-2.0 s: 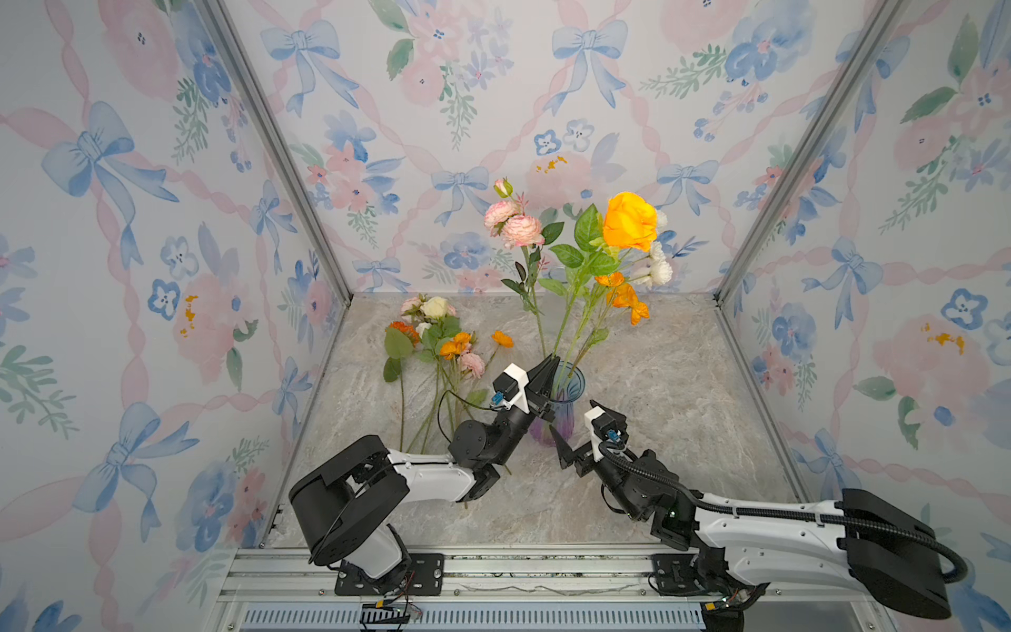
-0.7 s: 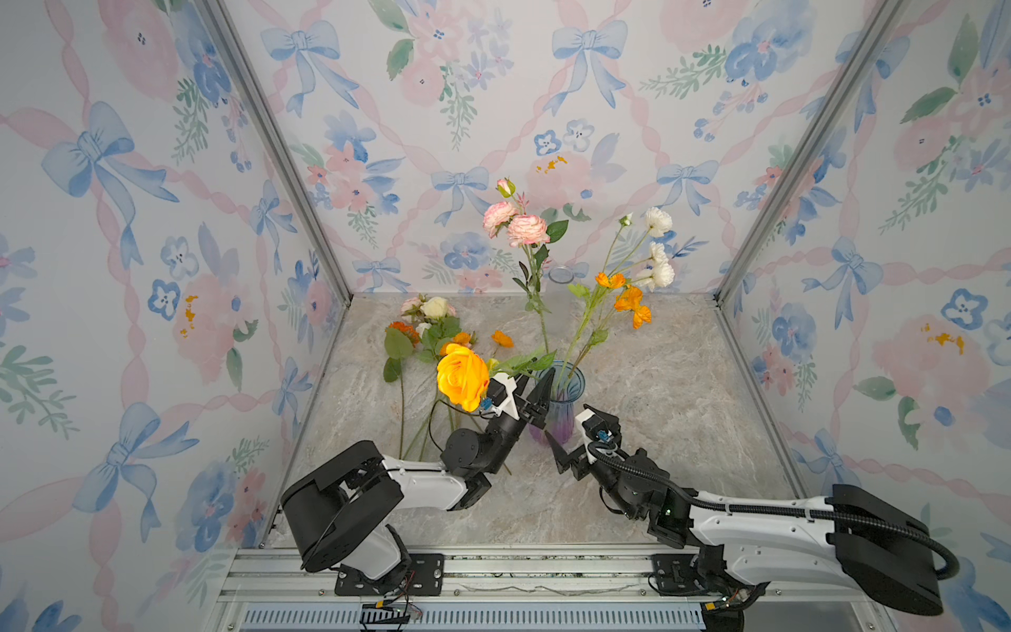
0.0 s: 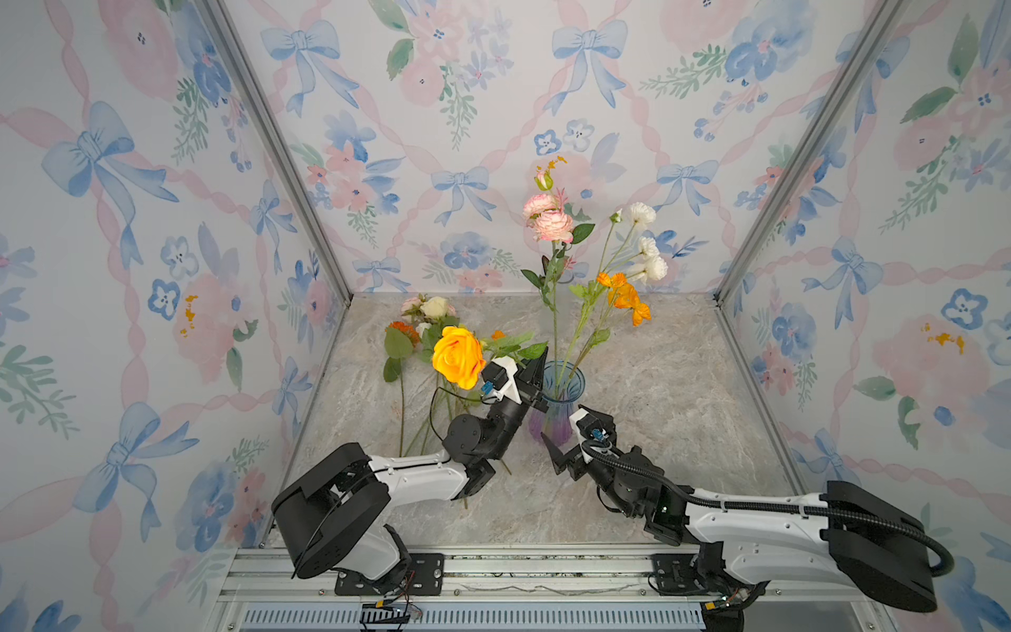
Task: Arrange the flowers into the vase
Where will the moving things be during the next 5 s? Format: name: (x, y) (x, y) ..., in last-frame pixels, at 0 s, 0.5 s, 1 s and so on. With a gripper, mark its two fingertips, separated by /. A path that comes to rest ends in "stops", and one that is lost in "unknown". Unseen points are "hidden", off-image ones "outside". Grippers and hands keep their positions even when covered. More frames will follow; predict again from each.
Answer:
yellow-orange rose: (488, 359) (492, 337) (490, 333) (486, 339) stops
robot's left gripper: (545, 347)/(546, 348) (539, 341)/(556, 348) (521, 337)/(559, 358) (513, 354)/(548, 377) (471, 373)/(510, 390) (429, 382)/(452, 378) (455, 405)/(463, 404) (455, 417)/(463, 416) (454, 424)/(462, 423) stops
robot's right gripper: (543, 433)/(579, 407) (542, 435)/(578, 408) (541, 434)/(577, 407) (541, 434)/(577, 407) (538, 437)/(573, 408) (516, 466)/(545, 428) (512, 467)/(540, 429) stops

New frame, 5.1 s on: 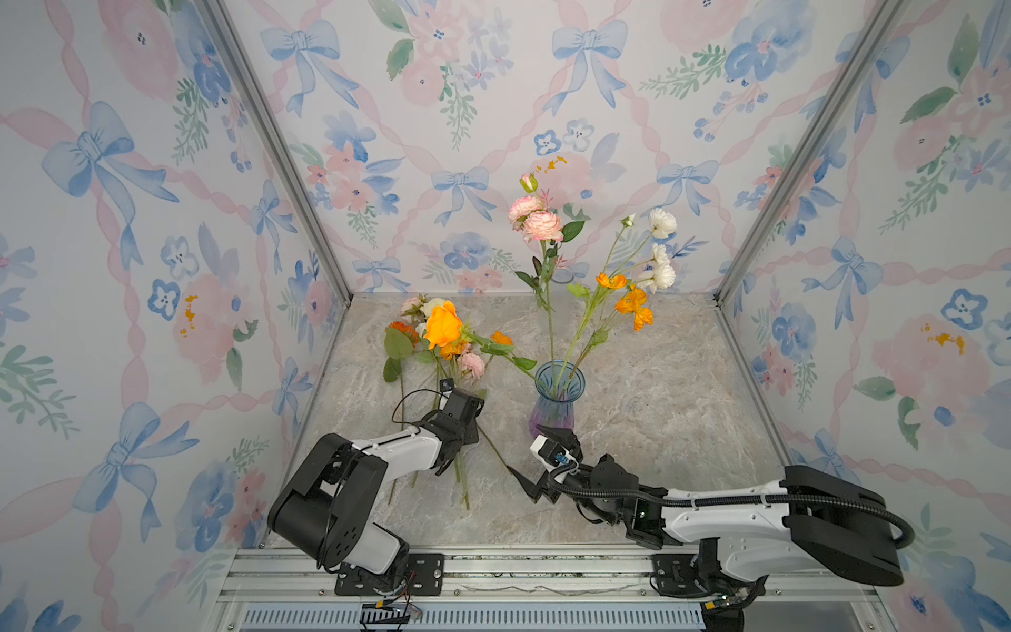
orange poppy spray: (461, 381) (453, 367) (422, 333) (376, 285) (377, 266) (431, 261) (668, 324) (673, 324) (648, 329) (642, 324) (628, 353)
cream rose: (438, 351) (435, 349) (417, 356) (389, 371) (374, 382) stops
robot's left gripper: (457, 425)/(460, 425) (453, 412)/(455, 412) (436, 393)/(438, 392) (383, 341)/(386, 340) (391, 322)/(394, 322) (405, 309)/(408, 309) (580, 355)/(582, 358) (602, 348)/(605, 350) (587, 354)/(590, 356) (588, 339)/(590, 341) (576, 371)/(580, 373)
robot's right gripper: (509, 466)/(537, 427) (509, 465)/(537, 427) (511, 461)/(540, 424) (528, 444)/(560, 412) (528, 443)/(560, 411) (535, 439)/(568, 408) (555, 421)/(591, 398) (567, 415)/(604, 396) stops

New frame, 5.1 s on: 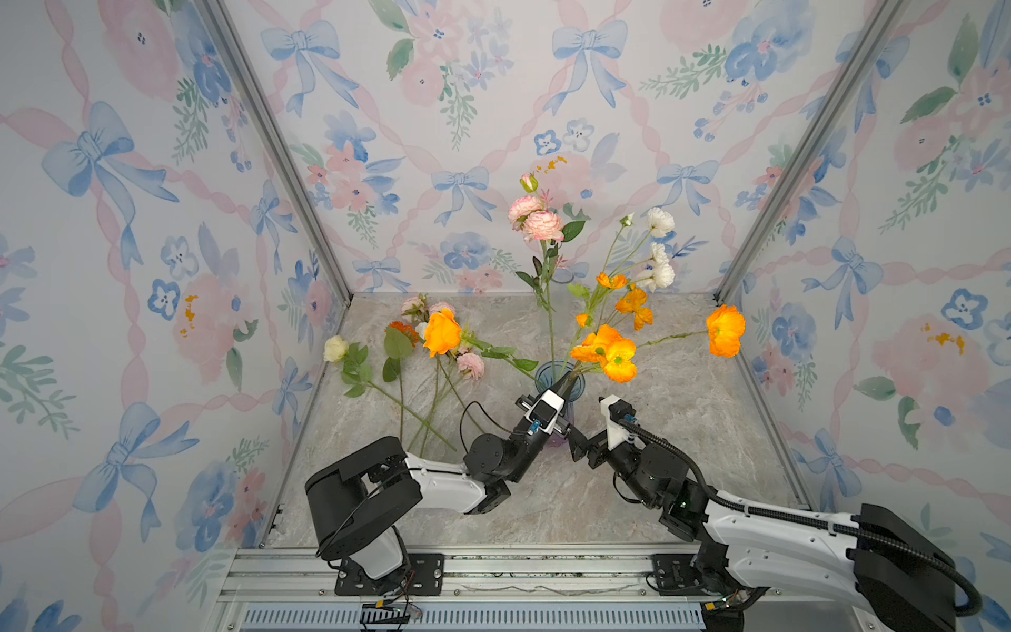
orange poppy spray: (626, 359) (627, 373) (632, 370) (640, 338) (650, 325) (663, 325) (663, 325) (660, 322) (649, 320) (634, 321) (627, 339)
robot's left gripper: (572, 374)/(578, 378) (560, 379)/(575, 389) (567, 372)/(585, 384) (587, 364)/(588, 365) (576, 371)/(589, 380) (596, 358)/(611, 369) (606, 351)/(622, 364) (610, 347)/(619, 354) (603, 351)/(605, 352) (586, 367)/(588, 368) (570, 374)/(585, 385)
robot's right gripper: (564, 420)/(600, 400) (563, 420)/(600, 400) (563, 420)/(599, 400) (562, 421)/(598, 401) (561, 423)/(596, 402) (562, 422)/(598, 401) (582, 405)/(620, 393) (579, 407)/(616, 394) (575, 411)/(611, 397) stops

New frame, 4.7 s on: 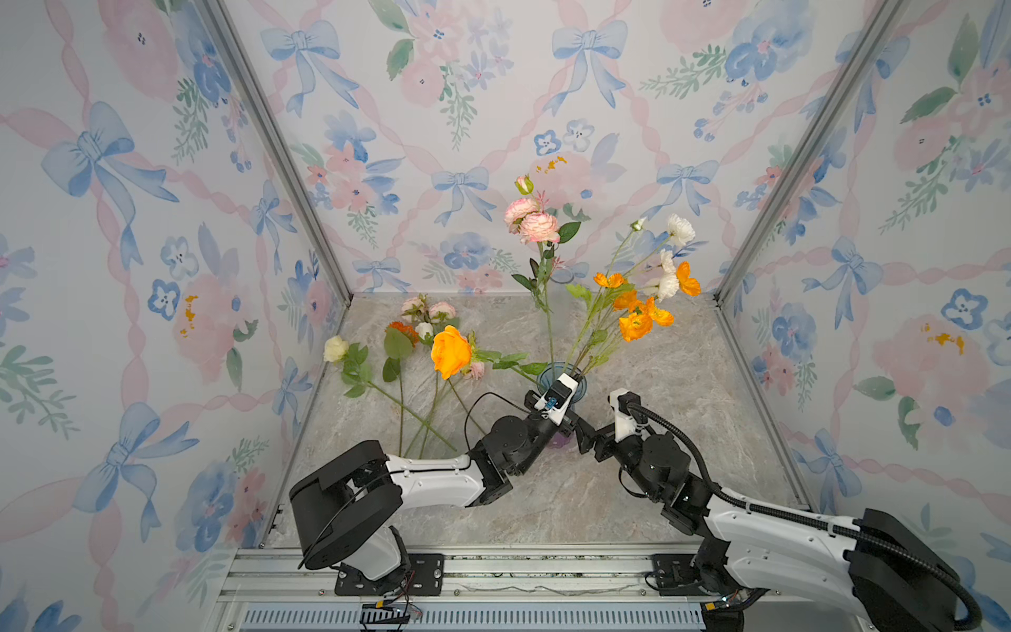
yellow-orange rose: (490, 360) (489, 358) (488, 357) (488, 357) (488, 357) (486, 350) (482, 341) (480, 287) (474, 270) (466, 261) (466, 264)
orange poppy spray: (627, 330) (626, 345) (626, 352) (626, 352) (626, 352) (619, 338) (610, 321) (593, 271) (580, 257) (567, 250) (566, 250)
blue-purple glass vase: (558, 403) (558, 403) (558, 403) (558, 403) (558, 403) (556, 396) (553, 387) (535, 334) (524, 320) (515, 313) (516, 313)
pink peony spray: (540, 267) (540, 267) (540, 267) (540, 267) (540, 267) (523, 263) (502, 257) (522, 198) (516, 188) (504, 188) (504, 188)
white ranunculus spray: (640, 281) (634, 277) (630, 275) (630, 275) (630, 275) (617, 262) (600, 245) (585, 198) stops
orange poppy spray: (603, 318) (604, 319) (605, 319) (605, 319) (605, 319) (597, 307) (587, 292) (574, 248) (562, 237) (550, 231) (550, 231)
robot's left gripper: (580, 376)/(581, 377) (563, 368)/(588, 387) (548, 374)/(583, 419) (521, 413)/(546, 460) (513, 408)/(540, 453) (512, 408)/(539, 452) (511, 407)/(539, 451) (506, 402)/(534, 444) (496, 384)/(528, 422) stops
robot's right gripper: (572, 413)/(609, 399) (570, 414)/(606, 398) (562, 425)/(598, 400) (554, 429)/(588, 403) (540, 407)/(573, 383) (540, 395)/(563, 378) (538, 385)/(561, 369) (520, 319)/(543, 308) (511, 289)/(533, 280) (501, 300)/(522, 290) (497, 298)/(527, 285)

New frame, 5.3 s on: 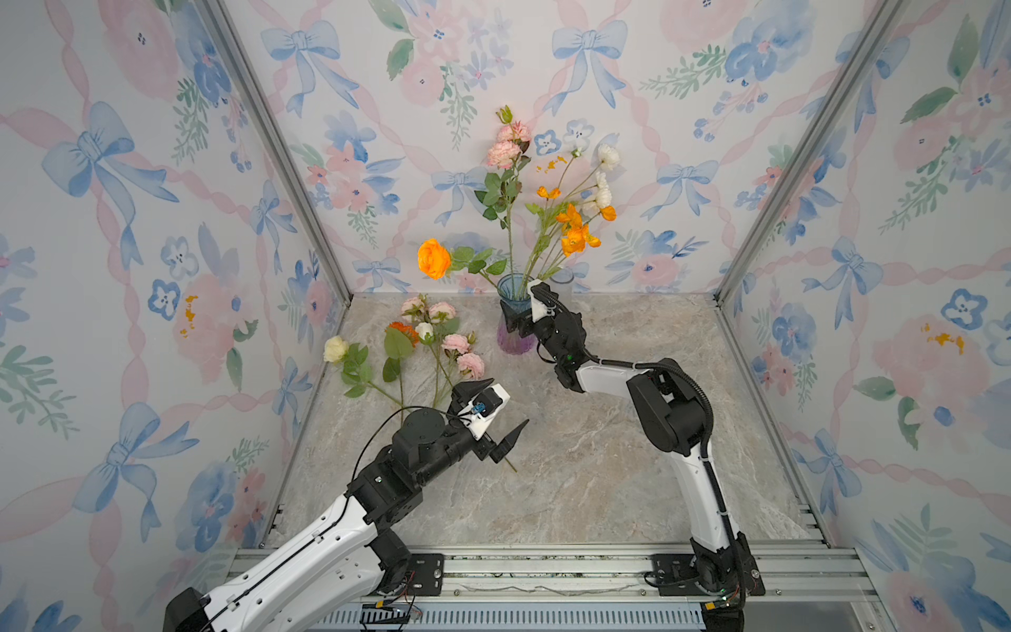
clear glass vase: (559, 300) (559, 300) (559, 300) (559, 300) (559, 300) (560, 301) (561, 302) (577, 322) (583, 364) (561, 401) (544, 434)
robot's left gripper: (493, 381)/(526, 419) (491, 380)/(524, 417) (474, 372)/(513, 403) (458, 367)/(498, 391) (456, 366)/(496, 389) (458, 367)/(498, 390) (457, 367)/(497, 389) (457, 367)/(497, 390) (443, 365)/(486, 382) (444, 387)/(485, 393) (455, 394)/(492, 396)
robot's right gripper: (500, 301)/(531, 287) (513, 329)/(543, 312) (552, 368)/(583, 354) (557, 311)/(590, 302) (549, 301)/(579, 291) (543, 279)/(573, 269) (550, 277)/(570, 272) (567, 301)/(589, 295) (574, 348)/(596, 338) (542, 388)/(562, 368) (527, 425)/(546, 403)

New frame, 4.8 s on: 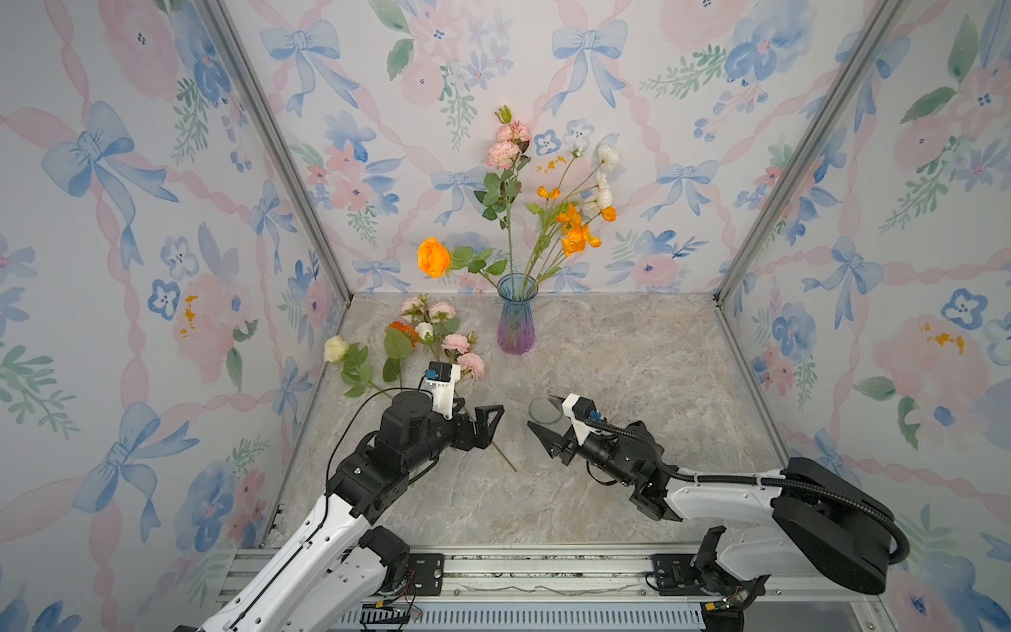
cream rose: (373, 384) (373, 384) (373, 384) (373, 384) (373, 382) (378, 378) (381, 374) (368, 365) (362, 323) (434, 268) (577, 239)
robot's left gripper: (464, 401)/(501, 408) (456, 394)/(492, 392) (391, 394)/(412, 379) (374, 399)/(386, 388) (372, 399)/(383, 390) (376, 390)/(385, 382) (383, 384)/(384, 383) (380, 389)/(381, 388) (368, 349)/(370, 348) (440, 313)/(441, 313) (559, 295)/(560, 297)
robot's right gripper: (530, 421)/(549, 398) (528, 422)/(548, 401) (532, 425)/(561, 396) (538, 459)/(565, 420) (530, 488)/(555, 444) (510, 523)/(525, 472) (506, 521)/(521, 470) (505, 516)/(522, 465) (528, 496)/(550, 446) (547, 472)/(575, 429) (567, 448)/(600, 413)

